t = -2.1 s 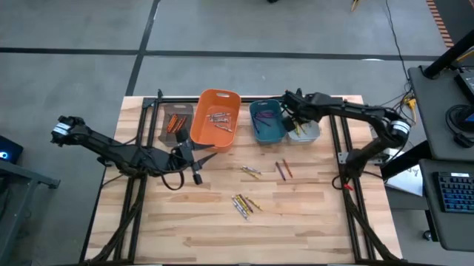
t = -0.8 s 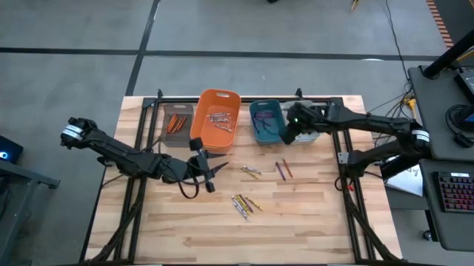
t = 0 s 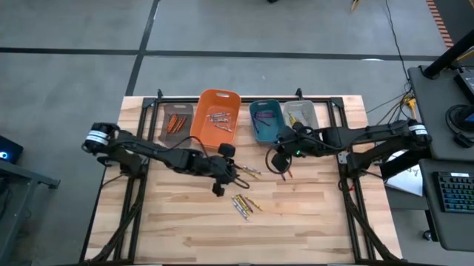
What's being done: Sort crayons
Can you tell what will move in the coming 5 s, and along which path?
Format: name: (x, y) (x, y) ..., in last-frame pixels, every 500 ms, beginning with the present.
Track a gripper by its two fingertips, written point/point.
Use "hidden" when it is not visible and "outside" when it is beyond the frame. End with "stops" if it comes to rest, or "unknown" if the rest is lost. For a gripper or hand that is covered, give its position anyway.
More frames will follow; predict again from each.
yellow crayon: (250, 174) (250, 174) (250, 174) (250, 174) (250, 174) (250, 174) (250, 174) (250, 174) (250, 174) (250, 174) (242, 164)
robot's left gripper: (241, 169)/(239, 174) (247, 172)/(245, 177) (250, 173)/(248, 178) (250, 170)/(248, 175) (251, 172)/(249, 177) (250, 172)/(249, 176) (250, 172)/(248, 177) (249, 174)/(247, 179) (247, 177)/(247, 177) (249, 179)/(249, 179) (243, 164)/(243, 164)
robot's right gripper: (272, 147)/(274, 144) (269, 148)/(271, 145) (263, 148)/(265, 145) (264, 149)/(266, 146) (264, 149)/(266, 146) (264, 150)/(266, 146) (264, 150)/(266, 146) (264, 150)/(266, 146) (264, 149)/(266, 146) (261, 152)/(263, 148) (257, 164)/(257, 160)

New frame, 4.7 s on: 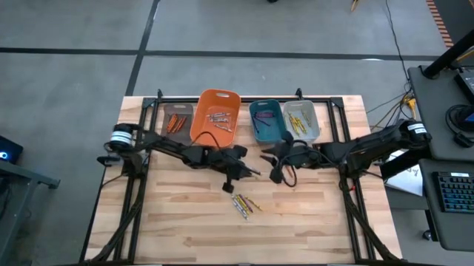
yellow crayon: (250, 174) (236, 158) (229, 153) (228, 153) (230, 151) (237, 142) hidden (300, 125) stops
robot's left gripper: (250, 175)/(250, 175) (238, 158)/(238, 158) (230, 154)/(230, 154) (232, 153)/(232, 153) (232, 153)/(232, 153) (228, 144)/(228, 150) (212, 134)/(213, 140) (208, 135)/(209, 140) (210, 136)/(211, 142) (213, 140)/(214, 145) (216, 141)/(217, 146)
robot's right gripper: (260, 156)/(262, 152) (259, 162)/(259, 159) (243, 159)/(244, 153) (233, 156)/(234, 146) (230, 152)/(231, 149) (234, 142)/(234, 142) (270, 113)/(270, 112) (297, 116)/(298, 116) (295, 116)/(299, 114) (292, 114)/(297, 112) (274, 130)/(278, 127)

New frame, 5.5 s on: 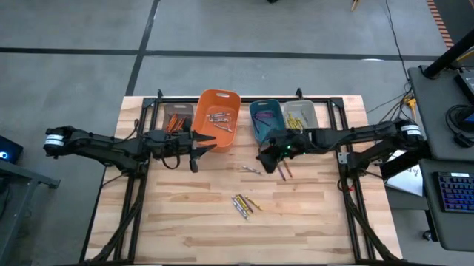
silver crayon: (252, 170) (252, 170) (252, 170) hidden hidden hidden hidden hidden hidden hidden (220, 121)
robot's left gripper: (216, 139)/(217, 144) (216, 138)/(216, 143) (215, 137)/(216, 143) (215, 137)/(216, 143) (215, 137)/(216, 143) (215, 137)/(216, 143) (214, 136)/(215, 141) (201, 129)/(202, 135) (192, 126)/(193, 132) (186, 125)/(187, 131) (184, 125)/(185, 131)
robot's right gripper: (256, 158)/(259, 154) (255, 171)/(258, 167) (247, 172)/(250, 168) (254, 172)/(256, 167) (252, 174)/(253, 168) (255, 173)/(257, 168) (257, 171)/(257, 171) (249, 167)/(249, 167) (232, 134)/(232, 134) (222, 108)/(222, 108) (227, 103)/(227, 103)

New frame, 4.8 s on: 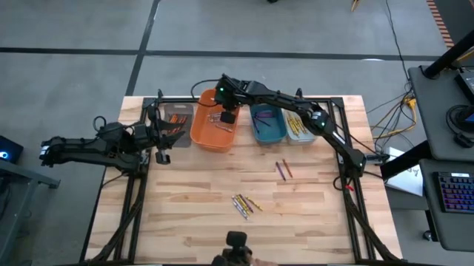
robot's left gripper: (184, 125)/(185, 131) (185, 126)/(186, 132) (186, 127)/(187, 133) (190, 129)/(191, 135) (197, 133)/(198, 138) (200, 134)/(200, 139) (204, 141)/(204, 146) stops
robot's right gripper: (225, 104)/(225, 104) (226, 105)/(226, 104) (224, 104)/(224, 102) (225, 103)/(225, 102) (241, 137)/(242, 136) (244, 169)/(244, 167) (253, 179)/(253, 177) (276, 177)/(277, 175) (292, 171)/(293, 169) (287, 170)/(289, 168) (287, 171)/(288, 170)

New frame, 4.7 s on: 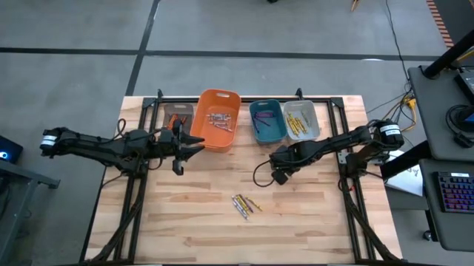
orange crayon: hidden hidden hidden hidden (256, 155) (235, 155) (232, 151) (231, 151) (230, 151) hidden (177, 125)
robot's left gripper: (205, 141)/(205, 146) (205, 141)/(205, 146) (205, 141)/(205, 146) (210, 143)/(210, 149) (219, 146)/(220, 153) (226, 147)/(227, 158) (232, 146)/(233, 157) (235, 150)/(235, 151) (229, 143)/(229, 144) (189, 110)/(189, 110) (177, 111)/(177, 111)
robot's right gripper: (287, 168)/(287, 167) (288, 171)/(289, 170) (289, 172)/(289, 171) (287, 166)/(287, 166) (252, 155)/(252, 155) (234, 155)/(234, 155) (231, 152)/(231, 152) (231, 152)/(231, 152) (234, 153)/(234, 147) stops

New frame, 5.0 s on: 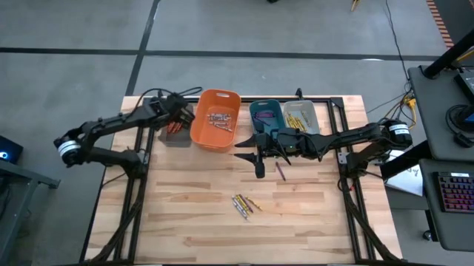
purple crayon: (281, 171) (281, 171) (281, 171) (281, 171) (281, 171) (281, 171) (281, 171) hidden hidden (259, 118) (260, 122)
robot's left gripper: (177, 111)/(177, 111) (174, 110)/(177, 111) (184, 112)/(186, 114) (196, 122)/(198, 124) (200, 136)/(202, 139) stops
robot's right gripper: (235, 154)/(235, 146) (235, 155)/(235, 147) (238, 157)/(239, 152) (262, 166)/(266, 162) (281, 171)/(286, 167) (279, 175)/(283, 171) (279, 175)/(280, 175) (273, 169)/(273, 169) (267, 134)/(267, 134) (271, 113)/(272, 113) (272, 118)/(273, 118)

